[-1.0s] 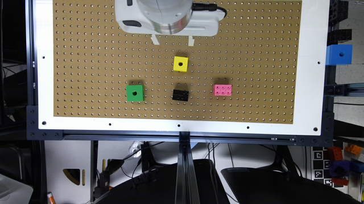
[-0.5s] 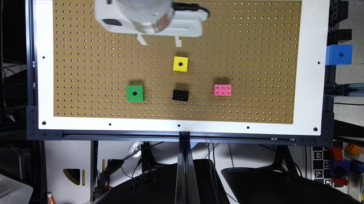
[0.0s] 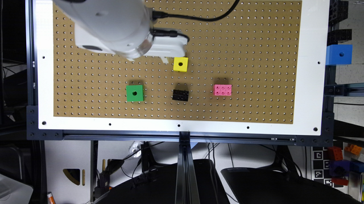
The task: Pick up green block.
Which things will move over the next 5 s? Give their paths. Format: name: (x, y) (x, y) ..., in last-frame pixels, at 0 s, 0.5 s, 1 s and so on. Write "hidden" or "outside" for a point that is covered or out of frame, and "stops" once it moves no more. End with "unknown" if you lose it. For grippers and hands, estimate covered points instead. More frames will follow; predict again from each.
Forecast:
gripper: (148, 58) (124, 74) (114, 82) (121, 84) (128, 85) (131, 89) (134, 93) (136, 94) (136, 94) (135, 94) (129, 94)

